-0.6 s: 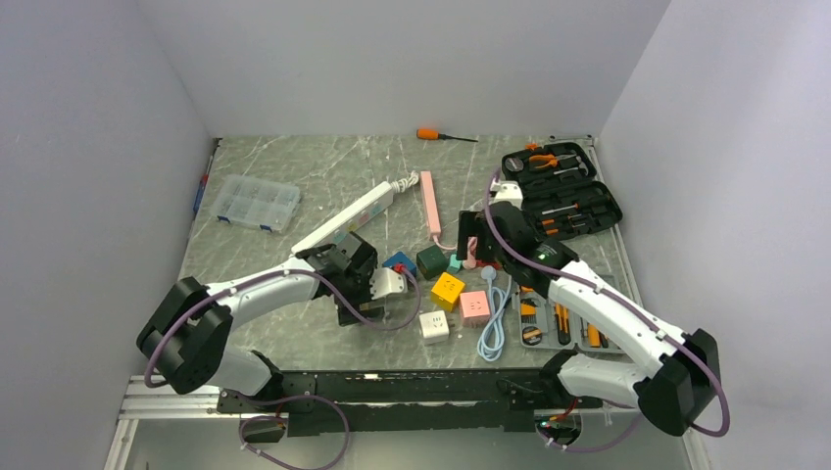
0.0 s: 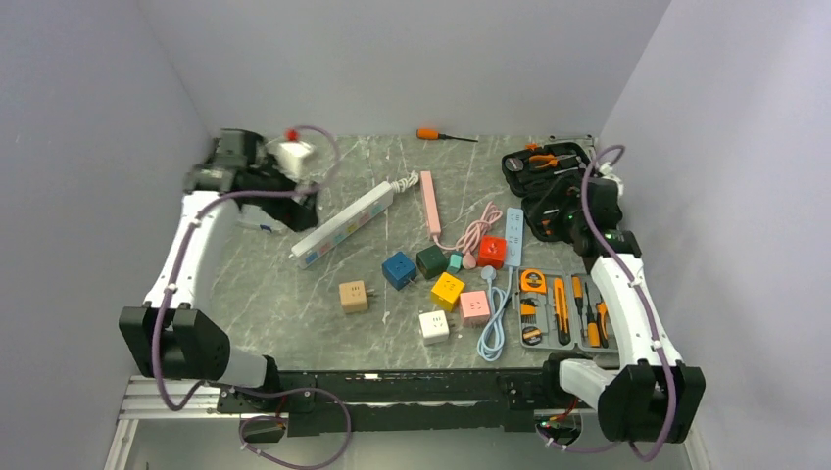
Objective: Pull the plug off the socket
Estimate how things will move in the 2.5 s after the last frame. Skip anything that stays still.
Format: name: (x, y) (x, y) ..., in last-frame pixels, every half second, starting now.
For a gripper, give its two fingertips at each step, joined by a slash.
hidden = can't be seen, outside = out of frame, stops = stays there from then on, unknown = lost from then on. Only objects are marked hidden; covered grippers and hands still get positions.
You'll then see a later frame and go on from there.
robot's left gripper: (292, 204)/(319, 224) (237, 225)/(270, 224) (245, 251)/(278, 246) (256, 243)/(291, 245) (263, 231)/(299, 237) (258, 222)/(295, 226)
robot's right gripper: (532, 210)/(564, 231) (556, 233)/(587, 256) (559, 232)/(591, 252) (555, 228)/(588, 245) (528, 244)/(565, 250) (543, 222)/(578, 233)

